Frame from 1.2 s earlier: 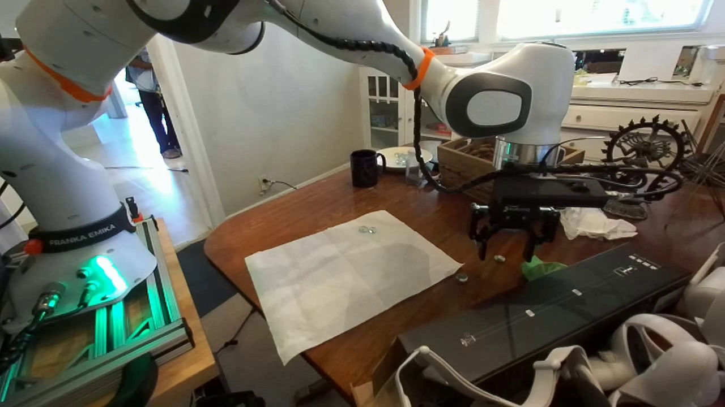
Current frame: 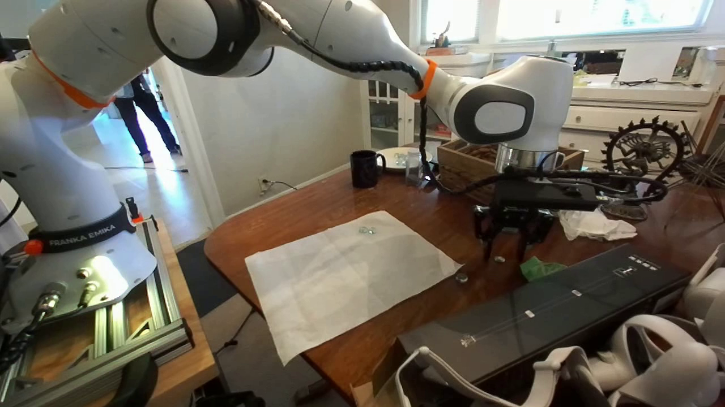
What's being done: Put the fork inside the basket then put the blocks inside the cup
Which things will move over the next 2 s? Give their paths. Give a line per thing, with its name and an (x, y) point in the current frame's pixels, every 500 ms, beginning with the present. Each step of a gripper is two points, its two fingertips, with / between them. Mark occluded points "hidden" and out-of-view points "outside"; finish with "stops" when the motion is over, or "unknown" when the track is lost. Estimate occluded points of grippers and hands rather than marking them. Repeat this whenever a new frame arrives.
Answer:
small glass pebble: (500, 259) (502, 259) (507, 248) (497, 201) (486, 161)
gripper: (517, 259)/(487, 257) (515, 261)/(491, 258) (506, 258)/(495, 257) (511, 198)/(502, 201) (477, 142)/(471, 146)

